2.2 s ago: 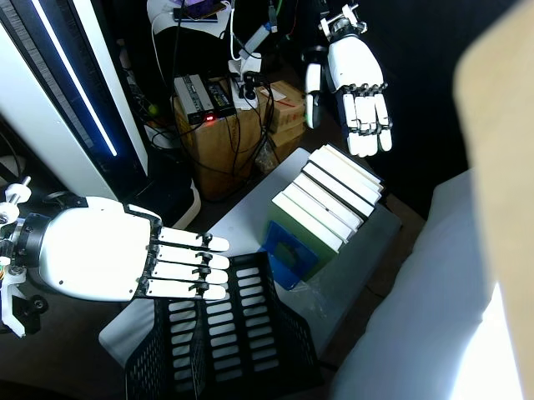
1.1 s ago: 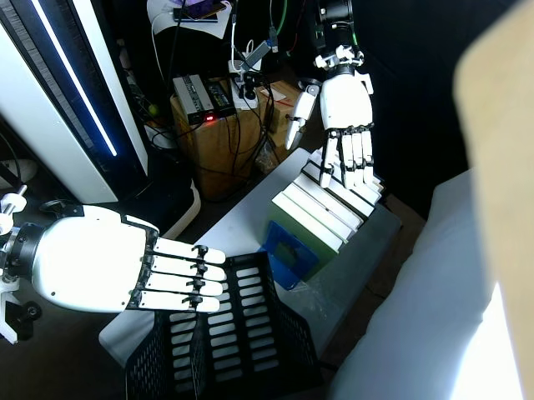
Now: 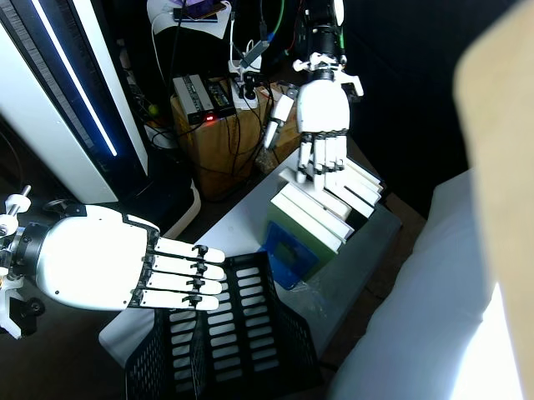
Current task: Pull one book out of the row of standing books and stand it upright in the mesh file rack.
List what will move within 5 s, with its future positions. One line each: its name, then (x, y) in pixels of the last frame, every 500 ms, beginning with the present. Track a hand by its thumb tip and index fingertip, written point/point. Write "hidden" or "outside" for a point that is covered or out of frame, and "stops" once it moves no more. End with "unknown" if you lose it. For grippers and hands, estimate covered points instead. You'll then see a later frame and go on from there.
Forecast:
beige hardcover book: (305, 209) (296, 200) (286, 192) (281, 188) stops
left robot hand: (172, 241)/(224, 257) (169, 244)/(220, 261) (167, 247)/(218, 264) (165, 247)/(216, 265) (170, 241)/(218, 257) (200, 208)/(234, 210) (242, 183)/(269, 164) (250, 169)/(280, 149) (257, 151)/(290, 129) (261, 149)/(295, 127) (263, 153)/(299, 130)
right robot hand: (266, 149)/(300, 182) (248, 134)/(279, 167) (229, 120)/(257, 155) (222, 111)/(242, 152) (243, 107)/(259, 144) (296, 101)/(338, 124) (325, 96)/(381, 107) (327, 94)/(381, 102) (328, 90)/(381, 96) stops

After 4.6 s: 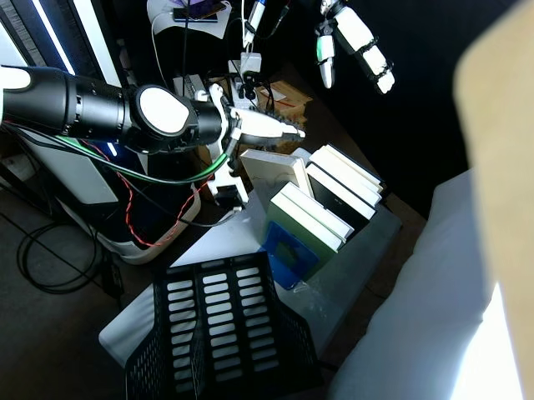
left robot hand: (263, 150)/(296, 128) (263, 154)/(299, 131) (260, 156)/(294, 138) (257, 158)/(289, 143) (253, 160)/(289, 142) (252, 160)/(288, 142) (253, 167)/(289, 153) stops

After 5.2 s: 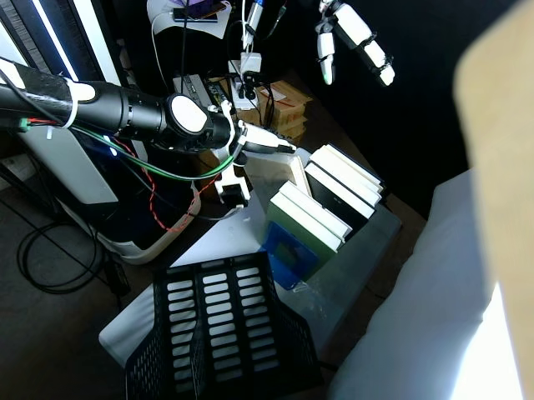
beige hardcover book: (279, 183) (279, 192) (284, 196) (289, 197) (294, 198) (294, 198) (294, 198) (295, 198) (293, 197) (289, 195) (289, 195)
left robot hand: (254, 166)/(289, 153) (249, 173)/(286, 158) (253, 179)/(291, 159) (258, 182)/(297, 157) (265, 183)/(304, 155) (268, 172)/(309, 146) (269, 176)/(308, 157) (268, 176)/(308, 156) (268, 175)/(306, 158) (266, 173)/(300, 163) (266, 173)/(300, 163)
right robot hand: (330, 84)/(385, 85) (340, 92)/(396, 95) (343, 100)/(401, 106) (344, 103)/(403, 109) (345, 104)/(404, 110) (346, 103)/(405, 109) (346, 104)/(404, 108) (347, 101)/(404, 105) (351, 97)/(407, 101) stops

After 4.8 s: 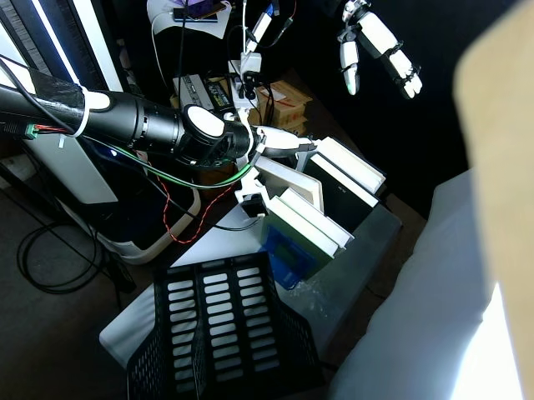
beige hardcover book: (289, 195) (289, 195) (288, 190) (290, 188) (302, 188) (313, 188) (341, 191) (371, 201) (384, 219) (362, 263) (302, 299)
left robot hand: (266, 173)/(300, 163) (267, 173)/(299, 163) (271, 173)/(295, 165) (271, 172)/(296, 164) (279, 170)/(308, 162) (288, 169)/(320, 160) (305, 166)/(344, 157) (331, 168)/(376, 158) (337, 178)/(389, 162) (309, 207)/(374, 187) (255, 245)/(328, 227)

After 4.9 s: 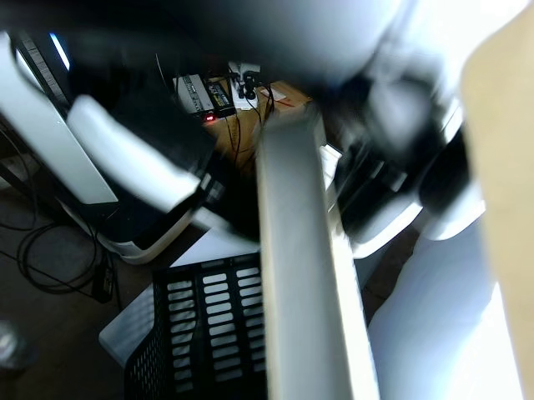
beige hardcover book: (314, 297) (275, 305) (276, 300) (277, 295) (276, 301) (260, 324) (241, 337) (246, 337) (235, 328) (219, 321) (247, 318)
left robot hand: (263, 242)/(342, 223) (237, 254)/(296, 236) (241, 257)/(293, 246) (246, 259)/(290, 256) (247, 270)/(290, 271) (236, 298)/(282, 300) (229, 318)/(273, 323) (238, 318)/(284, 322) (243, 315)/(304, 312) (235, 317)/(301, 308) (230, 292)/(304, 287)
right robot hand: outside (346, 102)/(404, 110) (345, 103)/(402, 111) (344, 104)/(399, 111) (343, 106)/(397, 113) (341, 107)/(396, 115) (339, 109)/(394, 117) stops

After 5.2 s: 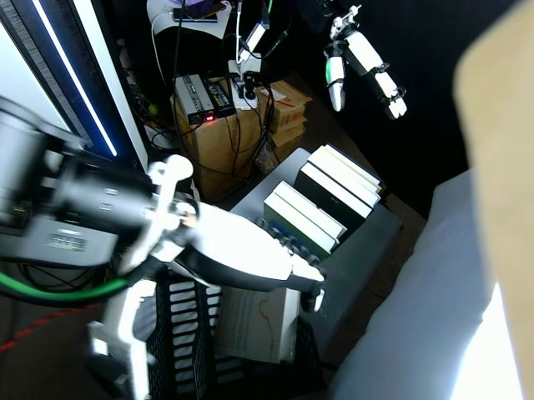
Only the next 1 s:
left robot hand: (228, 282)/(305, 279) (255, 233)/(322, 208) (229, 210)/(290, 215)
right robot hand: (338, 111)/(394, 118) (340, 105)/(403, 107) (323, 90)/(407, 106)

